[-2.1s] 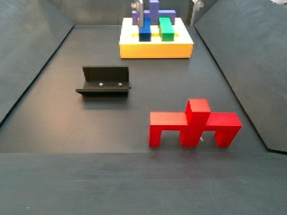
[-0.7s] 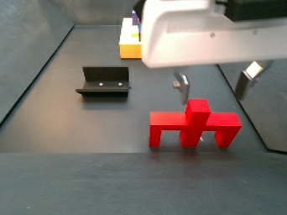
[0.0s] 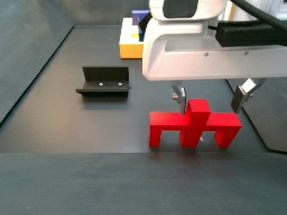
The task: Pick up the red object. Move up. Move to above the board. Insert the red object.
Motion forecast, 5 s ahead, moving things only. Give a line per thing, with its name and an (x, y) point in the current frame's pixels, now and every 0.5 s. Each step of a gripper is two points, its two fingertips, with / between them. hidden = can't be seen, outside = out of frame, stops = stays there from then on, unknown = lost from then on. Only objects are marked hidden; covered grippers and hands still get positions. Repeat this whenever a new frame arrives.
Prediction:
red three-legged block: (195, 124) (195, 124) (196, 124) (197, 120) (198, 119) (208, 98) (222, 64) (236, 29) hidden hidden hidden
gripper: (181, 109)/(231, 108) (176, 110)/(225, 109) (174, 112)/(222, 111) (185, 107)/(207, 107) (186, 104)/(208, 104) (190, 108)/(212, 107) (198, 91)/(222, 90) (222, 15)/(256, 15) outside outside outside

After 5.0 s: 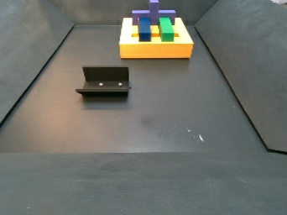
red three-legged block: hidden hidden hidden hidden (157, 2) (154, 7) (155, 9) (158, 8) (158, 9) (157, 10) (156, 11)

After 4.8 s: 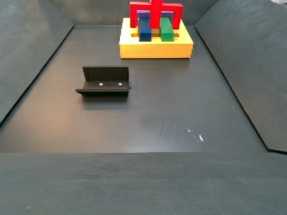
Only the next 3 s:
red three-legged block: (156, 11) (156, 10) (157, 10) (157, 11) (157, 17) (156, 22) (156, 26)
gripper: outside outside outside outside (151, 4)/(163, 4) (149, 10)/(161, 10) (149, 16)/(161, 16)

